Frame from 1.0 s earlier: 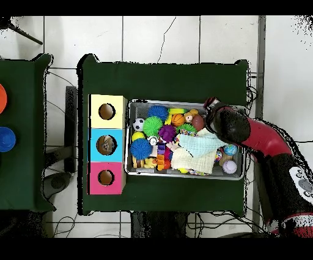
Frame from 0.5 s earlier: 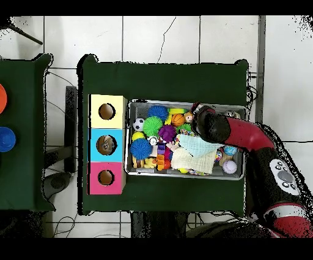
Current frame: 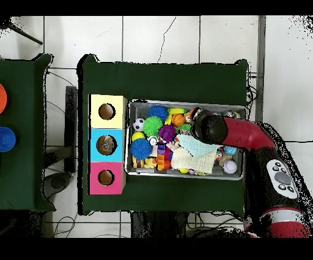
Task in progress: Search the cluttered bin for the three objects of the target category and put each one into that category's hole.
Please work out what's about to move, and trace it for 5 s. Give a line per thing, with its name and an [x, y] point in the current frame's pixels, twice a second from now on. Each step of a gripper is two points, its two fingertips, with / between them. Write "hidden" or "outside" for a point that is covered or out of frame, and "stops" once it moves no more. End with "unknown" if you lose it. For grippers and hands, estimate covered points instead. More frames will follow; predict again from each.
gripper: [200, 112]/[208, 117] [212, 115]/[221, 120] [215, 115]/[223, 120] [216, 114]/[224, 119] [221, 114]/[228, 119] [222, 114]/[229, 119] [222, 117]/[229, 122] [217, 124]/[224, 130] [217, 124]/[224, 129] [219, 122]/[225, 127] [218, 122]/[225, 126]

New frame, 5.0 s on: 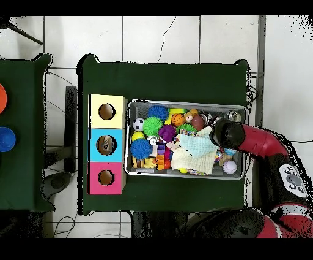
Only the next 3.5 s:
gripper: [218, 122]/[225, 126] [218, 120]/[222, 123] [221, 116]/[226, 119] [228, 112]/[233, 115] [227, 116]/[231, 119] [219, 123]/[224, 127] [213, 112]/[218, 115] [201, 106]/[207, 110]

